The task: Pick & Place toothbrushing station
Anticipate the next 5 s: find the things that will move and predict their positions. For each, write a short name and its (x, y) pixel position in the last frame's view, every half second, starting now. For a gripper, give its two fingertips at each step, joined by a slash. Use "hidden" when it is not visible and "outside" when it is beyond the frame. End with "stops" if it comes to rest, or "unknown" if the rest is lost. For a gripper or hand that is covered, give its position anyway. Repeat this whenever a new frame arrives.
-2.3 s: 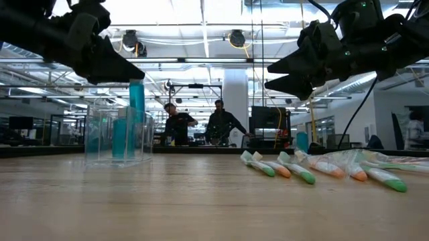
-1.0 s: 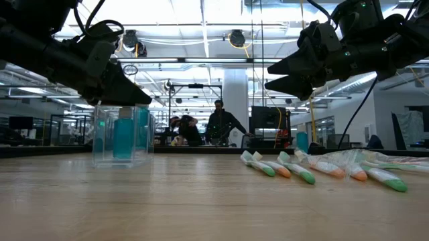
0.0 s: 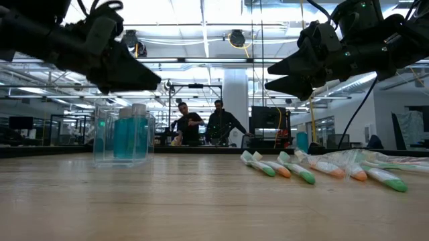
blue mouthwash bottle: (302, 140) (302, 140) (302, 140) (302, 140) (302, 140) (296, 136) (267, 115) (240, 93) (230, 82) stops
robot's left gripper: (157, 85)/(161, 78) (139, 43)/(143, 36) (125, 54)/(132, 51) (129, 68)/(136, 66) (128, 74)/(136, 72) (130, 76)/(138, 74) (132, 72)/(140, 67) (176, 54)/(178, 42) (215, 56)/(216, 43) (235, 73)/(237, 61) (238, 69)/(239, 55)
robot's right gripper: (268, 77)/(266, 91) (281, 119)/(289, 121) (307, 146)/(322, 143) (302, 157)/(317, 155) (297, 156)/(311, 155) (295, 156)/(302, 155) (258, 126)/(260, 128) (229, 97)/(229, 101) (223, 96)/(222, 100) (224, 96)/(223, 101) (225, 102)/(224, 106)

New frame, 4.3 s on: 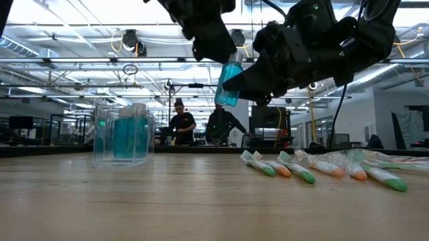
blue mouthwash bottle: (230, 80) (230, 83) (231, 86) (231, 89) (232, 89) (219, 65) (158, 51) (125, 82) (123, 91) (127, 103) (131, 116)
robot's left gripper: (231, 67)/(232, 55) (236, 70)/(237, 56) (237, 69)/(238, 58) (237, 80)/(239, 72) (236, 77)/(238, 72) (221, 51)/(222, 46) (162, 39)/(163, 36) (131, 67)/(132, 64) (131, 77)/(133, 75) (137, 89)/(139, 87) (139, 100)/(143, 99)
robot's right gripper: (223, 94)/(223, 99) (225, 101)/(224, 105) (225, 102)/(224, 106) (226, 103)/(225, 107) (226, 104)/(225, 108) (233, 107)/(231, 120) (248, 91)/(245, 106) (248, 85)/(245, 101) stops

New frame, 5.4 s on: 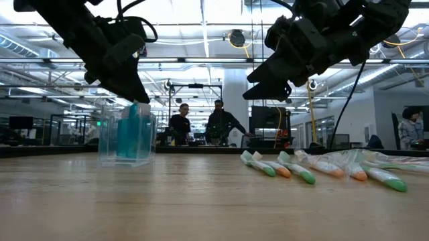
blue mouthwash bottle: (135, 120) (135, 127) stops
orange and white toothbrush: (401, 161) (401, 161) (401, 161) (401, 161) (401, 161) (401, 161) (401, 161) (401, 161) (404, 161) (407, 161) (361, 134)
robot's left gripper: (143, 104)/(147, 103) (140, 104)/(146, 104) (140, 98)/(147, 96) (141, 40)/(143, 29) (112, 39)/(110, 27) (101, 49)/(99, 37) (110, 70)/(106, 59) stops
robot's right gripper: (248, 86)/(245, 102) (248, 86)/(245, 102) (248, 86)/(245, 102) (253, 94)/(250, 110) (253, 95)/(250, 110) (246, 82)/(243, 98) (247, 76)/(245, 98) (340, 129)/(355, 131) (367, 171)/(388, 169) (372, 173)/(386, 171) (335, 160)/(340, 160)

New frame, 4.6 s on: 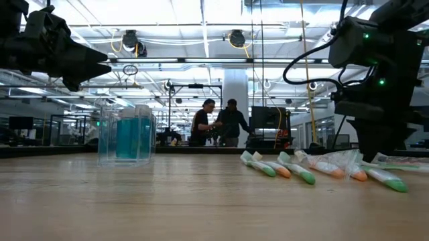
orange and white toothbrush: (408, 161) (350, 128) (292, 94) (234, 60) (184, 66) (157, 65) (150, 79) (144, 100) (131, 122) stops
green and white toothbrush: (375, 174) (380, 175) (385, 175) (389, 175) (389, 175) (389, 175) (389, 175) (389, 175) (390, 175) (392, 174) (393, 174)
robot's left gripper: (111, 70)/(108, 60) (111, 69)/(108, 57) (112, 68)/(109, 56) (114, 69)/(113, 57) (117, 73)/(116, 61) (119, 80)/(119, 70) stops
robot's right gripper: (370, 173)/(382, 171) (321, 155)/(324, 155) (244, 61)/(246, 64) (222, 36)/(223, 39) (176, 35)/(178, 38) (156, 38)/(158, 41) (145, 58)/(147, 60) (143, 61)/(147, 65) (141, 51)/(149, 58) (210, 66)/(212, 76) (325, 126)/(329, 129)

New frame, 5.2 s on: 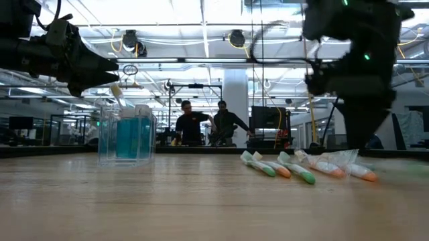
green and white toothbrush: (398, 165) (398, 166) (398, 167) (398, 167) (399, 161) (325, 125) (283, 93) (254, 64) (236, 47) (228, 39) (206, 21)
robot's left gripper: (119, 79)/(119, 69) (119, 79)/(119, 69) (119, 79)/(119, 69) (119, 79)/(119, 69) (119, 79)/(119, 69) (120, 77)/(119, 65) (127, 50)/(121, 34) (179, 31)/(178, 17) (235, 37)/(240, 23) (243, 43)/(246, 35) (227, 29)/(227, 27)
robot's right gripper: (357, 160)/(363, 158) (357, 175)/(365, 172) (335, 170)/(343, 168) (345, 171)/(350, 170) (345, 166)/(347, 166) (269, 99)/(270, 101) (227, 29)/(227, 30) (225, 3)/(225, 5) (225, 2)/(225, 5) outside/(226, 2) outside

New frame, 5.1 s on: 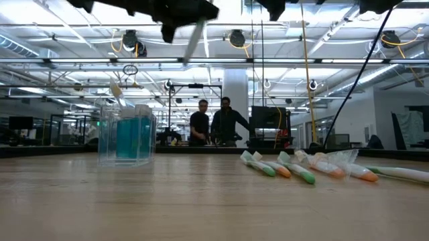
green and white toothbrush: (200, 17) (138, 34) (124, 66) (123, 81) (127, 99) (139, 118) stops
green and white toothbrush: (393, 172) (393, 172) (393, 172) (393, 172) (393, 172) (393, 172) (393, 172) (393, 172) (405, 172) (417, 171) (418, 169)
robot's left gripper: (217, 14)/(217, 12) (149, 34)/(149, 32) (139, 61)/(138, 60) (140, 67)/(140, 66) (141, 72)/(141, 66) (142, 64)/(141, 52) (146, 54)/(147, 40) (154, 59)/(155, 46) (155, 61)/(155, 48) stops
robot's right gripper: outside outside outside/(240, 1) outside/(240, 2) outside/(240, 3) outside/(240, 9) (277, 60)/(274, 71) (334, 139)/(337, 143) (383, 150)/(372, 167) (412, 175)/(408, 183) (393, 146)/(407, 150)

